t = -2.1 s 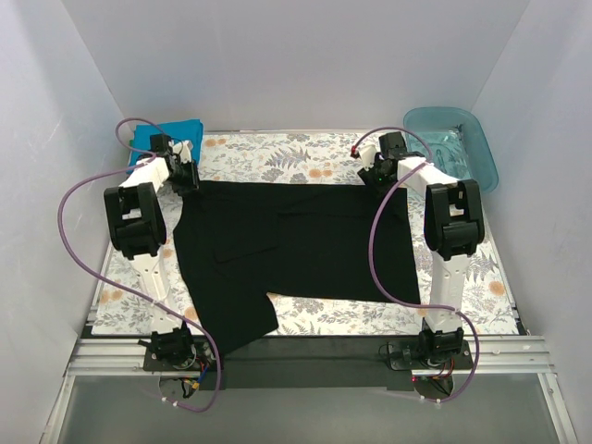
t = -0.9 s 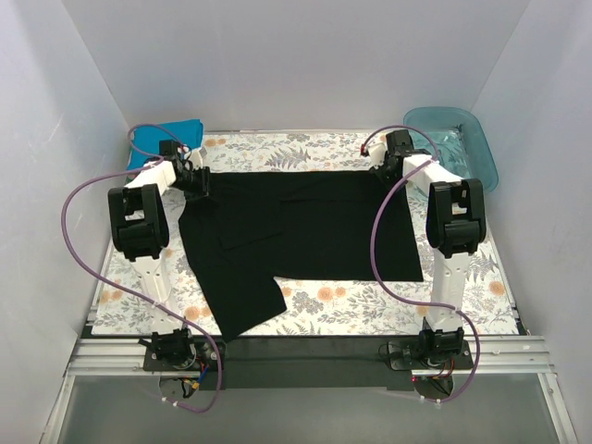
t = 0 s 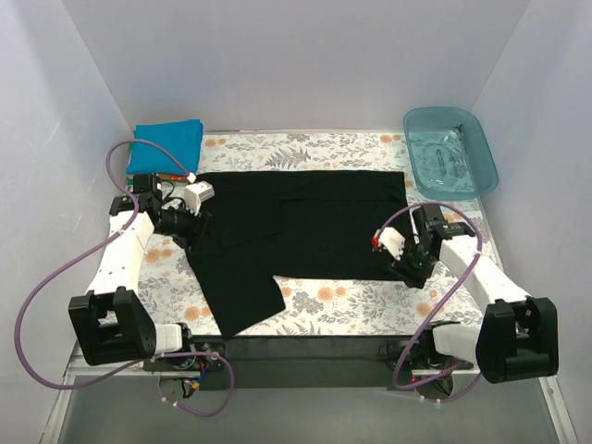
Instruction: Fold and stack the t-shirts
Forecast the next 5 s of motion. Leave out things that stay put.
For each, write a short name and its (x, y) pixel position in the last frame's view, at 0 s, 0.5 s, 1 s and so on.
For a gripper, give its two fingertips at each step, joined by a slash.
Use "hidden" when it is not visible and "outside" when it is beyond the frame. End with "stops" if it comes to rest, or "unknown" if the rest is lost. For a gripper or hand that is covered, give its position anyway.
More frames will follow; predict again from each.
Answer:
black t-shirt: (288, 236) (288, 236) (288, 236) (287, 236) (285, 237) (285, 241) (287, 234) (288, 226) stops
robot's left gripper: (206, 240)/(217, 248) (204, 248)/(214, 257) (203, 266)/(211, 277) (211, 285)/(215, 298) (206, 283)/(206, 285) (198, 283)/(199, 285) (191, 261)/(192, 263) (197, 224)/(197, 225) (199, 213)/(200, 214) (200, 215)/(201, 216) (196, 210)/(203, 216)
robot's right gripper: (408, 285)/(413, 271) (411, 285)/(415, 274) (415, 279)/(415, 279) (415, 279)/(415, 279) (416, 273)/(416, 273) (421, 273)/(421, 273) (419, 248)/(419, 248) (412, 228)/(412, 228) (406, 217)/(406, 217) (403, 212)/(403, 212) (402, 220)/(407, 204)

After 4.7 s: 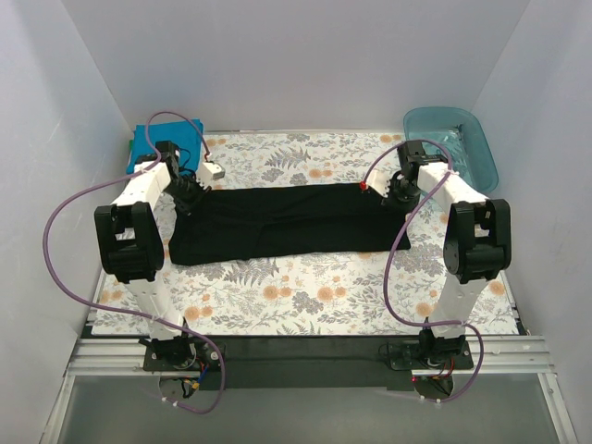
black t-shirt: (288, 223) (288, 223) (288, 223) (289, 227) (291, 231) stops
robot's left gripper: (200, 215)/(201, 216) (187, 210)/(197, 216) (182, 247)/(194, 248) (184, 254)/(197, 254) (189, 260)/(191, 260) (187, 266)/(195, 266) (193, 262)/(201, 260) (192, 271)/(201, 268) stops
robot's right gripper: (403, 212)/(403, 212) (402, 217)/(409, 205) (403, 234)/(412, 228) (404, 244)/(408, 243) (414, 247)/(414, 247) (410, 252)/(423, 246) (334, 229)/(341, 222) (268, 265)/(275, 260) (255, 272)/(265, 271) (248, 273)/(256, 273) (250, 273)/(255, 273)

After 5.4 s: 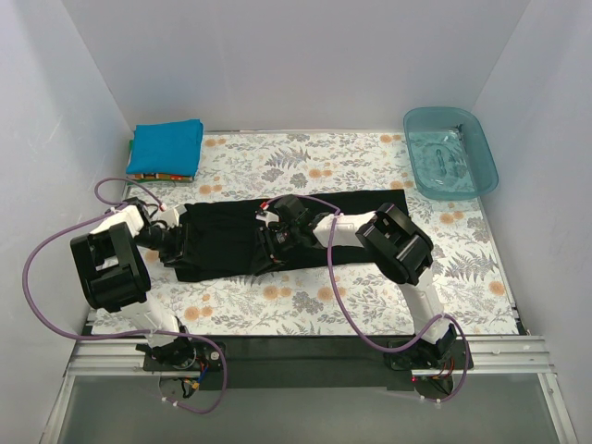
robot's left gripper: (194, 267)/(203, 263) (194, 267)/(203, 263) (193, 263)/(203, 260) (193, 248)/(202, 245) (191, 228)/(201, 225) (199, 195)/(207, 194) (215, 201)/(222, 201) (219, 197)/(222, 197) (218, 201)/(224, 201) (221, 202)/(222, 202) (219, 195)/(220, 196)
robot's right gripper: (249, 272)/(255, 273) (246, 270)/(253, 272) (248, 267)/(248, 267) (255, 219)/(255, 219) (263, 210)/(263, 210) (271, 210)/(276, 212) stops

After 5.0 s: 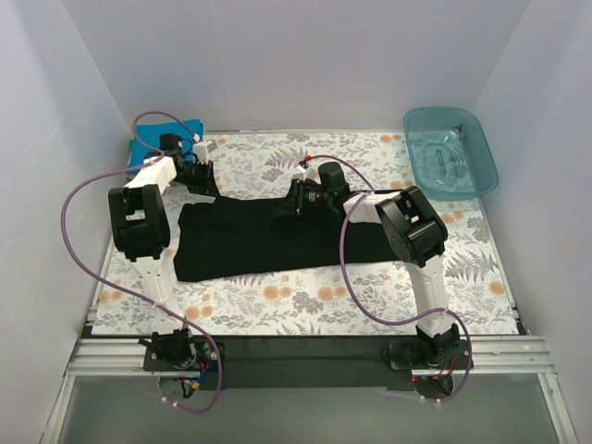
black t-shirt: (293, 234) (293, 233) (294, 234) (297, 233) (298, 233) (296, 235) (286, 248) (276, 247) (276, 247) (279, 244) (292, 227)
robot's left gripper: (219, 195)/(220, 195) (224, 191)/(225, 191) (239, 216)/(240, 217) (239, 247)/(243, 249) (240, 229)/(246, 231) (235, 237)/(242, 238) (263, 175)/(270, 177) (249, 183)/(256, 184) (241, 204)/(247, 204) (251, 204)/(257, 204) (263, 190)/(268, 190)
robot's right gripper: (273, 213)/(277, 214) (273, 213)/(277, 214) (279, 209)/(283, 211) (297, 196)/(300, 196) (334, 206)/(339, 205) (359, 232)/(360, 231) (314, 307)/(314, 304) (299, 230)/(301, 228) (279, 192)/(284, 190) (302, 187)/(307, 187) (316, 173)/(320, 173)

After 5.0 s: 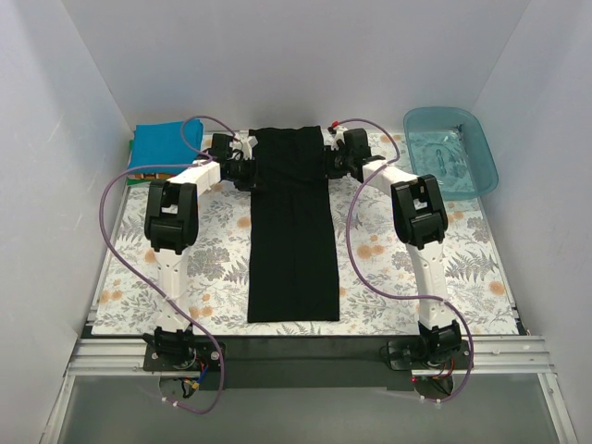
robot's left gripper: (263, 191)/(268, 190) (248, 175)/(268, 176) (229, 179)/(249, 203) (240, 291)/(242, 319) (247, 301)/(245, 320) (252, 303)/(249, 320) (252, 304)/(250, 321) (252, 306)/(248, 324) (253, 308)/(249, 322) (253, 314)/(251, 319) (258, 298)/(258, 300)
robot's right gripper: (316, 174)/(320, 174) (312, 161)/(331, 154) (326, 188)/(340, 155) (343, 304)/(337, 277) (336, 323)/(327, 305) (335, 327)/(328, 314) (331, 320)/(326, 309) (327, 320)/(325, 314) (324, 314)/(324, 314) (326, 314)/(326, 314) (328, 298)/(328, 298)

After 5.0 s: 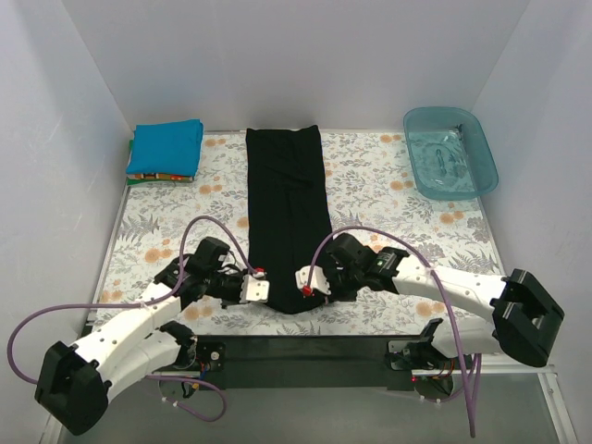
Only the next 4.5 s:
black t-shirt: (290, 220) (289, 206) (288, 192) (287, 188) (287, 188) (287, 188) (287, 188) (286, 187) (290, 232) (290, 237)
robot's left gripper: (258, 298)/(258, 300) (252, 236)/(253, 238) (252, 195)/(253, 196) (247, 174)/(254, 189) (246, 192)/(251, 205) (257, 229)/(260, 244) (256, 241)/(256, 243) (253, 230)/(254, 232) (251, 281)/(251, 283) (251, 216)/(251, 218)
robot's right gripper: (328, 298)/(328, 298) (323, 244)/(323, 244) (317, 194)/(317, 194) (313, 195)/(314, 171) (321, 200)/(321, 187) (322, 248)/(322, 237) (322, 241)/(322, 241) (326, 224)/(326, 224) (338, 278)/(338, 278) (325, 210)/(325, 210)

